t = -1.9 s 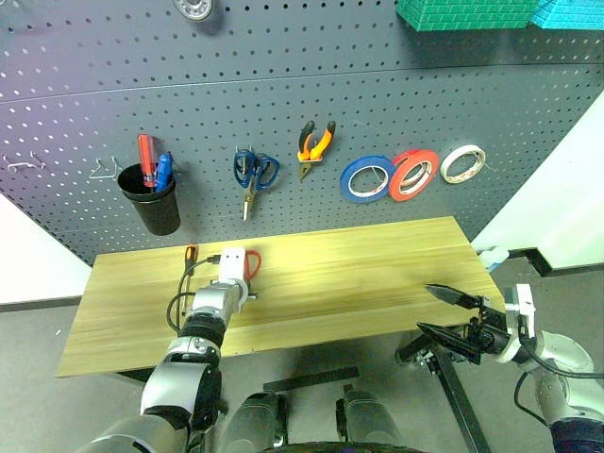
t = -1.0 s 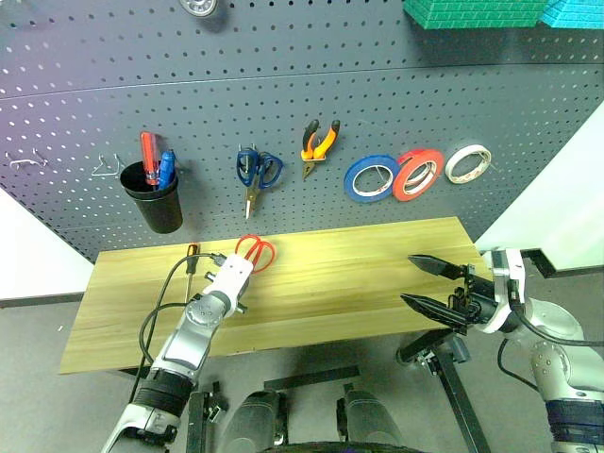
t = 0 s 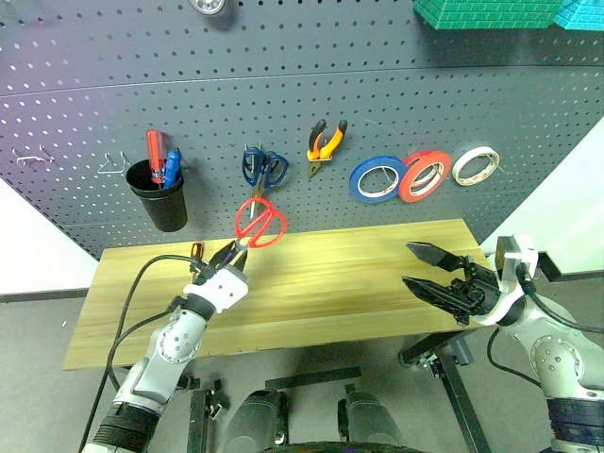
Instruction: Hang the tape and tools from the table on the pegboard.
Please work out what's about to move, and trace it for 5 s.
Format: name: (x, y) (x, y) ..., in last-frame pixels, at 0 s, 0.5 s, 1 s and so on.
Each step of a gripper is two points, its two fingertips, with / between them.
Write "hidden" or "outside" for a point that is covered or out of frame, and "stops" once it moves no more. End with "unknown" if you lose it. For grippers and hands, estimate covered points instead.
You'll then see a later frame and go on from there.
red-handled scissors: (255, 231) (257, 216) (257, 194) (256, 190) (255, 191) (261, 187) (256, 185) (258, 186) (254, 181) (247, 169) (246, 163)
black and orange screwdriver: (194, 269) (194, 269) (195, 269) (195, 269) (192, 270) (192, 270) (187, 273) (189, 272) (188, 268) (182, 259) (181, 255)
left gripper: (237, 240)/(246, 248) (237, 225)/(249, 235) (236, 205)/(250, 214) (238, 200)/(252, 208) (238, 200)/(250, 206) (228, 193)/(265, 214) (212, 239)/(247, 252) (169, 249)/(212, 254) (150, 251)/(196, 253) (153, 248)/(195, 248) (161, 248)/(193, 248)
right gripper: (406, 244)/(402, 277) (413, 248)/(411, 279) (412, 252)/(410, 285) (411, 258)/(409, 291) (419, 248)/(422, 285) (419, 247)/(423, 285) (412, 255)/(414, 292) (400, 266)/(402, 305) (398, 277)/(401, 317) (405, 281)/(407, 323) (408, 279)/(408, 321)

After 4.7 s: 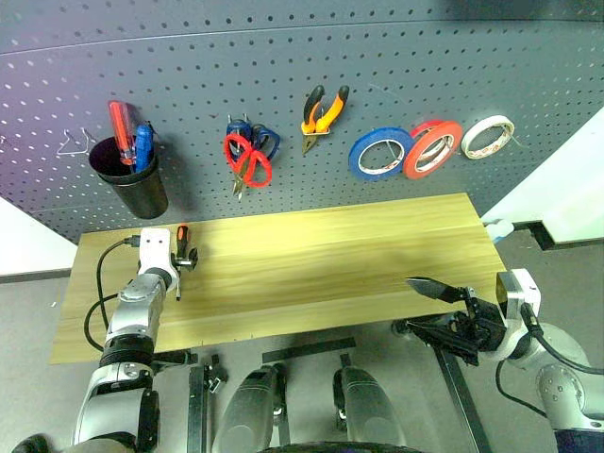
red-handled scissors: (246, 164) (245, 162) (244, 160) (246, 162) (251, 164) (255, 179) (256, 189) (257, 195) stops
black and orange screwdriver: (181, 256) (181, 254) (181, 252) (184, 257) (187, 261) (201, 258) (202, 217) (188, 153) (158, 101) (143, 103) (144, 119)
left gripper: (155, 247)/(195, 247) (165, 248)/(191, 248) (175, 249)/(187, 249) (179, 253)/(189, 254) (183, 259)/(192, 260) (199, 254)/(208, 259) (197, 212)/(209, 217) (181, 150)/(196, 156) (150, 102)/(168, 108) (134, 105)/(152, 109) (136, 120)/(153, 123)
right gripper: (406, 279)/(406, 322) (409, 278)/(409, 321) (412, 277)/(412, 320) (413, 270)/(414, 313) (413, 264)/(415, 304) (411, 251)/(413, 291) (406, 237)/(406, 276) (401, 226)/(400, 263) (402, 223)/(402, 260) (405, 224)/(408, 261) (407, 223)/(413, 259)

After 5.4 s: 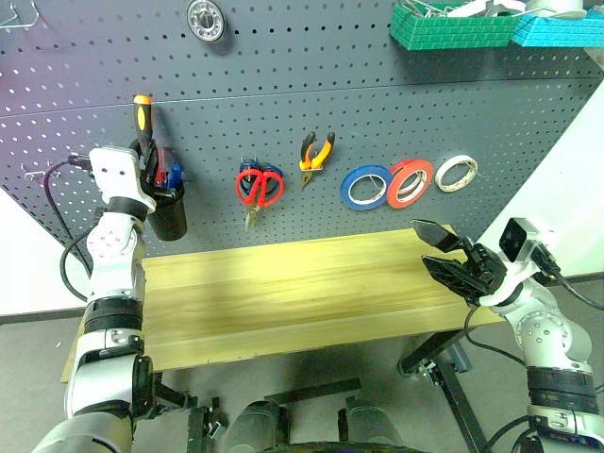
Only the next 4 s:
black and orange screwdriver: (145, 137) (151, 164) (146, 180) (141, 181) (136, 184) (138, 185) (142, 186) (147, 185) (153, 184)
left gripper: (138, 138)/(154, 141) (144, 167)/(160, 169) (124, 158)/(172, 168) (157, 153)/(207, 172) (237, 193)/(272, 218) (235, 251)/(265, 267) (203, 266)/(239, 276) (188, 268)/(227, 275) (174, 270)/(216, 274)
right gripper: (411, 221)/(422, 257) (412, 226)/(423, 260) (412, 228)/(423, 263) (412, 229)/(423, 264) (407, 232)/(413, 266) (388, 254)/(380, 277) (418, 274)/(387, 277) (436, 277)/(397, 281) (453, 281)/(408, 285)

